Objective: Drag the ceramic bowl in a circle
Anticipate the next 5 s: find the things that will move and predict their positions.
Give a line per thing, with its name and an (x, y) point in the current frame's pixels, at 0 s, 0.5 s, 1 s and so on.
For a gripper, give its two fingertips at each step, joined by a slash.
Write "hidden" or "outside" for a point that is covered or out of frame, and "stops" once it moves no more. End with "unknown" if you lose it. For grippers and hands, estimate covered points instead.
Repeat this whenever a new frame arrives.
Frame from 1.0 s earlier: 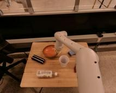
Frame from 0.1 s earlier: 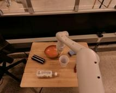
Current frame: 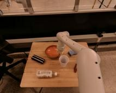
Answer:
orange ceramic bowl: (53, 52) (52, 53) (52, 53) (51, 54) (51, 56) (49, 56) (47, 57) (43, 56) (42, 57) (42, 56) (43, 55)
black eraser with white stripes: (38, 59) (38, 59) (38, 59) (38, 59) (38, 59) (38, 60) (38, 60) (34, 60) (32, 61) stops
robot's right gripper: (60, 56)/(59, 56) (59, 57)/(58, 56) (59, 57)/(59, 57) (59, 58)/(58, 58) (59, 59)/(58, 58) (57, 59)/(56, 59) (55, 59)/(55, 59) (52, 59)/(51, 59) (50, 59)/(49, 59) (52, 57)/(51, 57) (50, 57)/(50, 57)

